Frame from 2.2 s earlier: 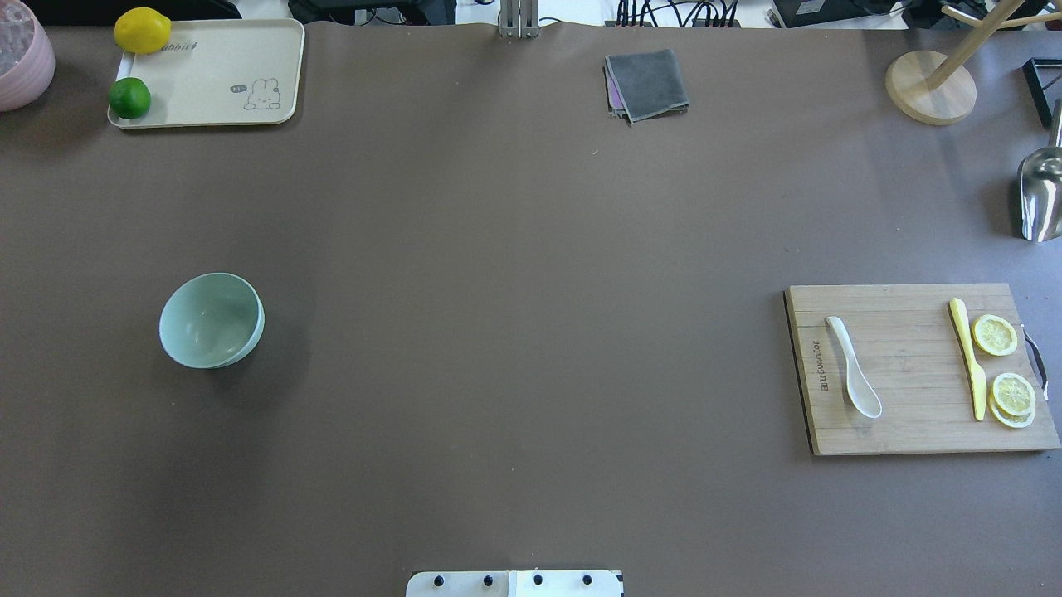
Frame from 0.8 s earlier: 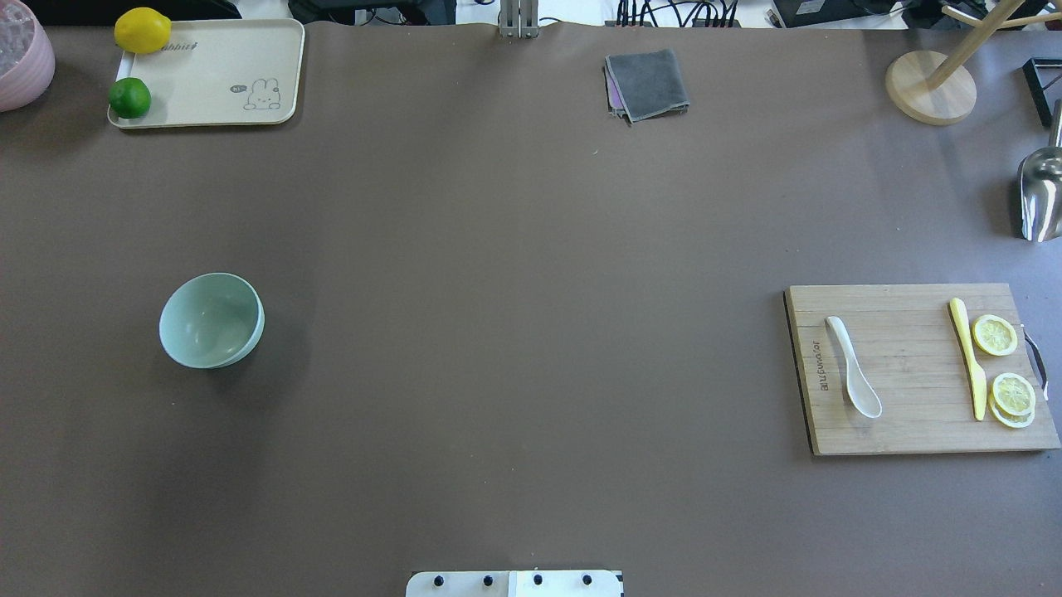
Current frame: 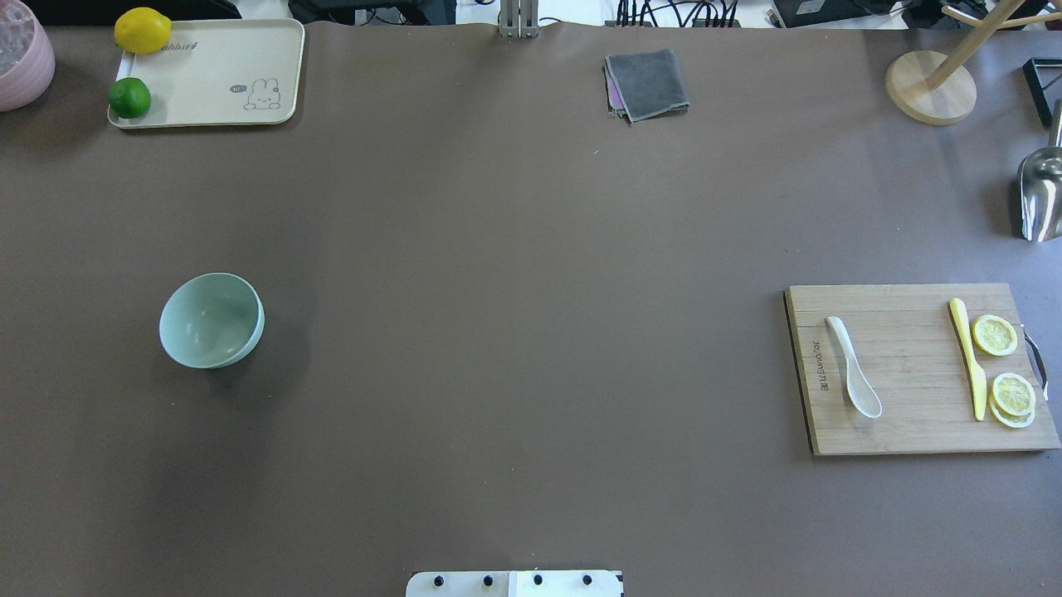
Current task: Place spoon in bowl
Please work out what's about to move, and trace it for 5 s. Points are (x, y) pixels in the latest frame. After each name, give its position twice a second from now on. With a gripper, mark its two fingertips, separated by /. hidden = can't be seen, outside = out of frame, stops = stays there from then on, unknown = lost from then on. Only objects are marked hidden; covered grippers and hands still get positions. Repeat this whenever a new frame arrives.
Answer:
light green bowl: (212, 320) (212, 320) (212, 320) (212, 320) (212, 320) (232, 312) (312, 296) (433, 309) (497, 337) (511, 356) (519, 368)
robot's left gripper: outside outside (47, 293)/(105, 299) (121, 299)/(175, 304) (148, 311)/(189, 315) (177, 313)/(180, 313) (274, 300)/(276, 300) (401, 312)/(403, 312) (456, 347)/(459, 347) (468, 367)/(470, 367) (471, 374)/(473, 373)
robot's right gripper: outside outside outside outside outside (1056, 232)/outside (958, 236)/(1010, 234) (849, 289)/(904, 286) (816, 335)/(868, 329) (822, 347)/(866, 342) (835, 350)/(860, 347)

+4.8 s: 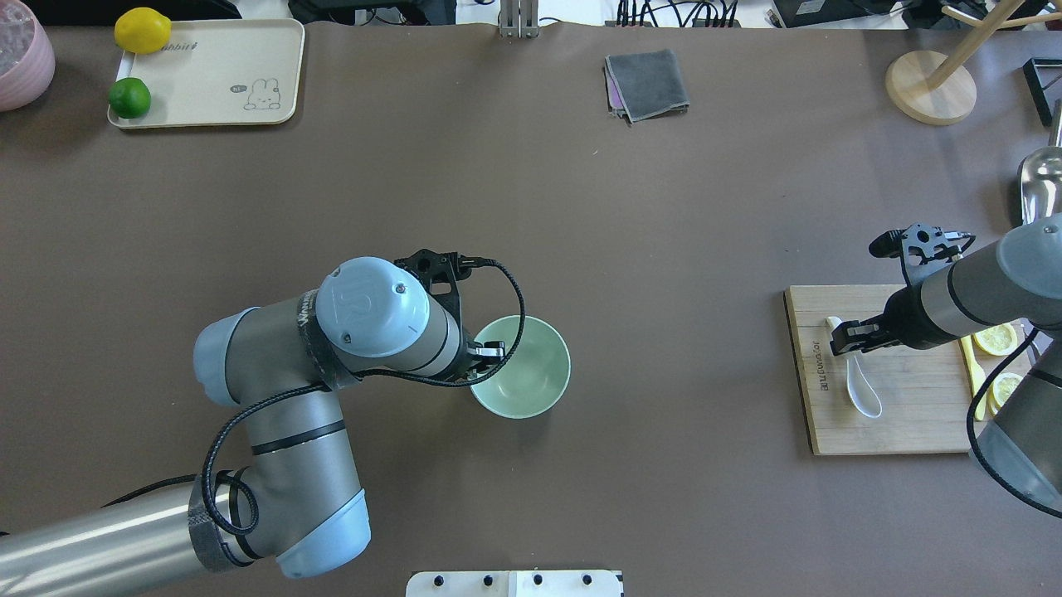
white ceramic spoon: (856, 371) (856, 371) (854, 369) (804, 343) (681, 327) (594, 330) (534, 338) (518, 347) (518, 356) stops
robot's left gripper: (470, 371)/(472, 370) (469, 375)/(472, 375) (459, 373)/(477, 371) (424, 357)/(487, 350) (318, 312)/(382, 318) (168, 261)/(227, 278) (108, 249)/(166, 269) (97, 244)/(155, 263) (11, 219)/(69, 240) outside outside
robot's right gripper: (831, 349)/(860, 346) (836, 351)/(859, 348) (838, 351)/(849, 350) (799, 328)/(809, 327) (675, 297)/(687, 299) (559, 295)/(570, 299) (526, 313)/(536, 317) (539, 287)/(576, 303) (710, 257)/(781, 271) (924, 223)/(998, 220) outside

